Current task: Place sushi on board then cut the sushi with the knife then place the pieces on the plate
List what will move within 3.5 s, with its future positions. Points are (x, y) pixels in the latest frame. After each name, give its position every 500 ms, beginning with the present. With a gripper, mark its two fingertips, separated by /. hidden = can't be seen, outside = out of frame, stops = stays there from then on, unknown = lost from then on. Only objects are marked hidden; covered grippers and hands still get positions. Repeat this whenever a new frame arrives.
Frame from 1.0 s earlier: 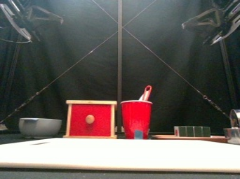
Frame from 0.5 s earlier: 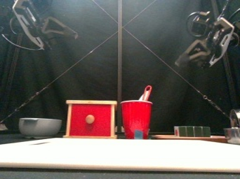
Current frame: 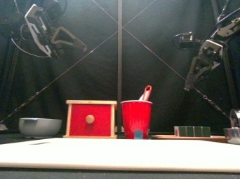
green toy sushi roll: (192, 132) (192, 132) (192, 132) (193, 131) (188, 116) (176, 105) (157, 107) (143, 108)
left gripper: (85, 49)/(58, 58) (85, 50)/(58, 59) (85, 52)/(58, 59) (84, 53)/(57, 60) (84, 53)/(57, 60) (82, 54)/(55, 61) (78, 55)/(52, 62) (76, 55)/(50, 62)
right gripper: (186, 90)/(192, 88) (187, 111)/(183, 110) (193, 126)/(187, 124) (197, 134)/(191, 131) (189, 114)/(190, 114) (174, 101)/(186, 99) (149, 102)/(169, 100) (132, 105)/(153, 104)

